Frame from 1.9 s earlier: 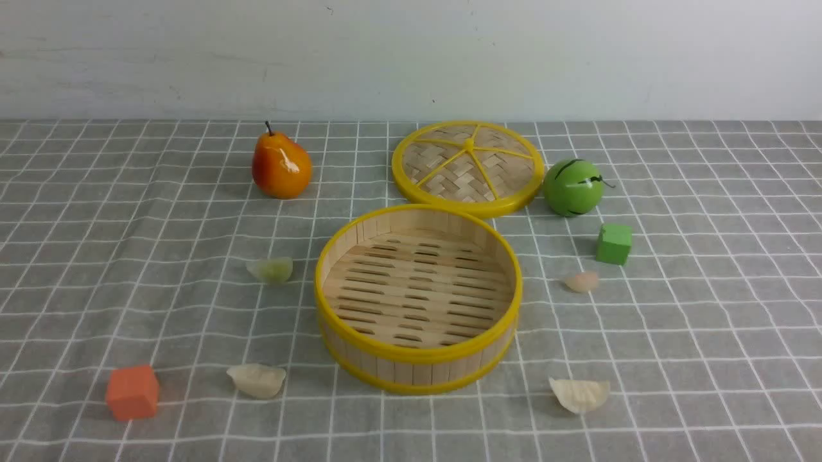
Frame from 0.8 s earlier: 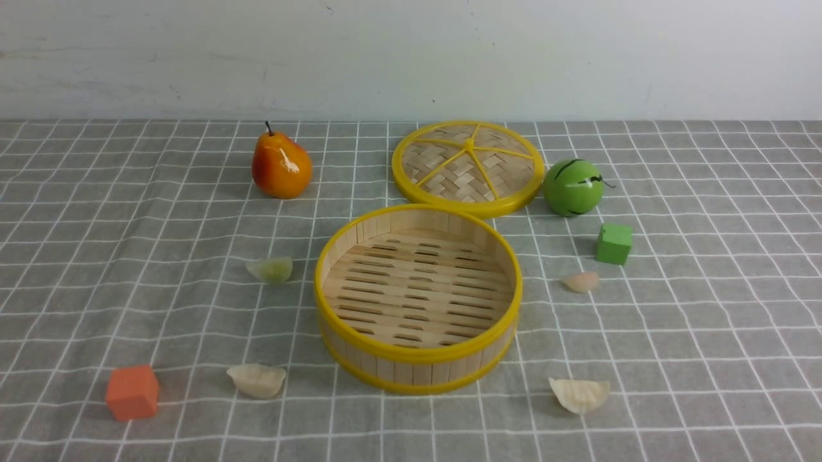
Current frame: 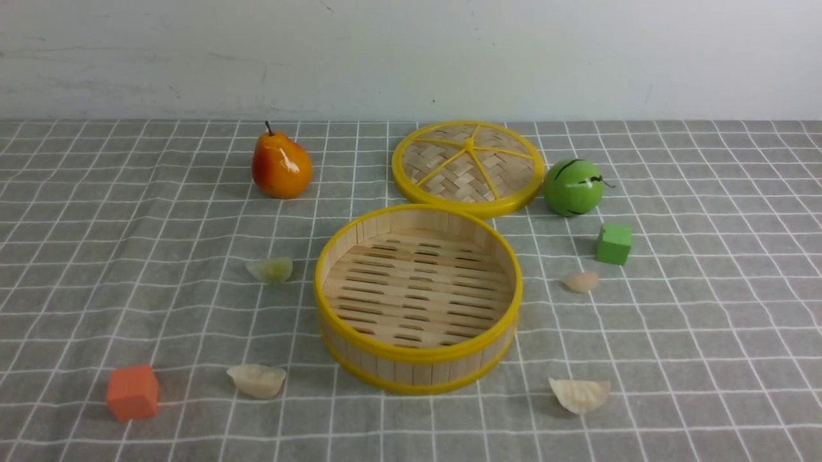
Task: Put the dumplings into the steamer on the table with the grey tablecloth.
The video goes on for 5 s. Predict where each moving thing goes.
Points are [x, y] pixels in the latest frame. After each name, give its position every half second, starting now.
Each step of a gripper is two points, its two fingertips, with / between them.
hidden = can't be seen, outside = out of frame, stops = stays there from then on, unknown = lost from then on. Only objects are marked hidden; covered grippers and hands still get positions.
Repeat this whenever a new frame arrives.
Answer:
pale green dumpling: [271, 269] [271, 269] [271, 269] [271, 269] [271, 269] [269, 266] [308, 235] [357, 233] [381, 263] [362, 266] [362, 266]
robot's left gripper: outside outside [95, 266]/[95, 266] [225, 235]/[236, 233] [247, 252]/[294, 249] [258, 267]/[292, 263] [263, 219]/[297, 213] [373, 248]/[408, 249] [354, 249]/[406, 252] [236, 257]/[293, 265] [236, 356]/[288, 357]
robot's right gripper: outside outside outside [813, 440]/[815, 440] [813, 439]/[815, 438] [813, 438]/[816, 438] [812, 438]/[816, 438] [809, 442]/[814, 441] [808, 440]/[815, 439] [802, 440]/[811, 439] [795, 439]/[806, 438]

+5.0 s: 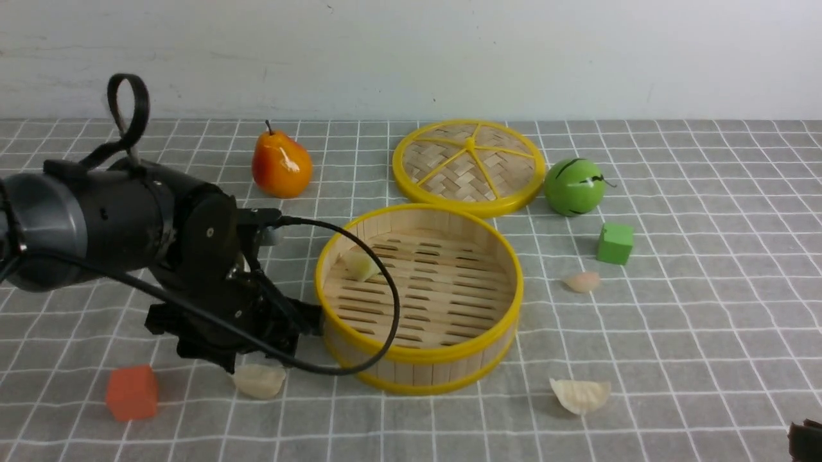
white dumpling: [257, 380] [257, 380] hidden hidden [370, 337] stops
pink dumpling: [582, 281] [582, 281] [582, 281] [582, 281] [582, 281] [582, 281] [582, 281] [584, 280] [588, 257] [585, 244] [579, 258]
robot's left gripper: [236, 356]/[288, 357] [249, 383]/[287, 385] [268, 304]/[293, 303] [362, 306]/[386, 315] [338, 259]/[394, 275] [212, 78]/[229, 78] outside [44, 457]/[44, 457] [46, 437]/[46, 437] [36, 430]/[36, 430] [34, 433]/[34, 433]
robot's right gripper: [795, 439]/[806, 438] [794, 439]/[807, 438] [793, 442]/[807, 440] [792, 444]/[807, 442] [787, 451]/[804, 449] [687, 397]/[718, 387] [579, 251]/[615, 250] [577, 278]/[607, 280] [588, 280]/[611, 276] [504, 205]/[506, 204] [514, 207]/[529, 202]

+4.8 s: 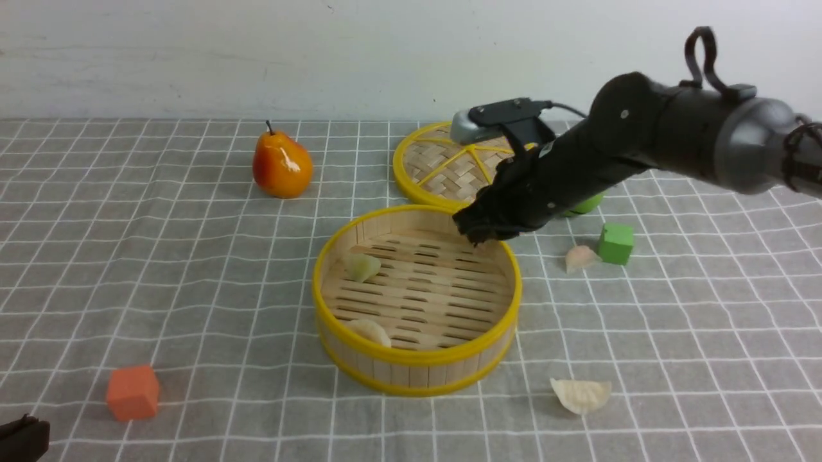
pink dumpling: [579, 258] hidden hidden [597, 226] [443, 230] [405, 230] [413, 227] stops
white dumpling: [581, 394] [581, 394] [581, 394] [581, 394] [581, 394] [581, 394] [581, 394] [581, 402] [549, 381] [499, 344] [450, 308]
robot's right gripper: [466, 236]/[472, 234] [553, 246]/[584, 238] [566, 258]/[593, 253] [580, 234]/[608, 227] [423, 225]/[445, 214] [403, 255]/[439, 233] [581, 305]/[621, 281] [553, 399]/[588, 377] [570, 390]/[586, 381] [426, 270]/[441, 260] [401, 304]/[432, 284]

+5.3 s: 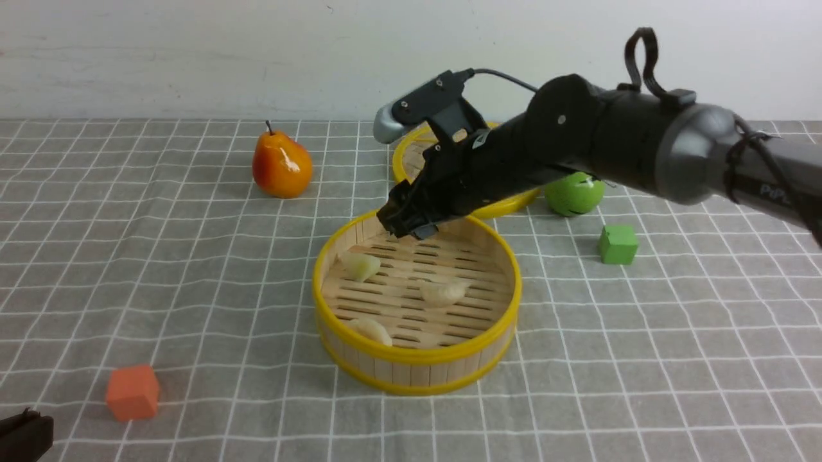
robot's right gripper: [384, 222]/[416, 199] [408, 237]/[434, 217] [415, 246]/[427, 236] [434, 222]/[436, 220] [630, 60]/[637, 54] [717, 214]/[717, 214] [735, 271]/[737, 270] [734, 272]/[737, 270] outside outside outside

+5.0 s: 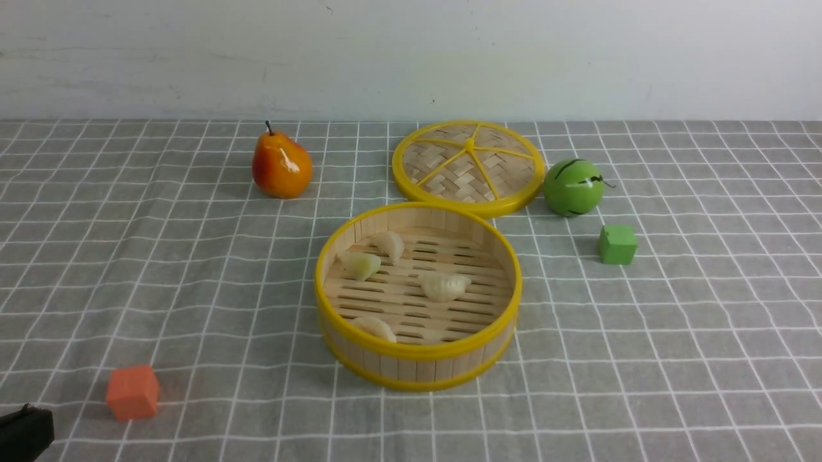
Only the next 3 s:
robot's left gripper: [38, 425]/[39, 425] [36, 438]/[37, 439] outside outside stops

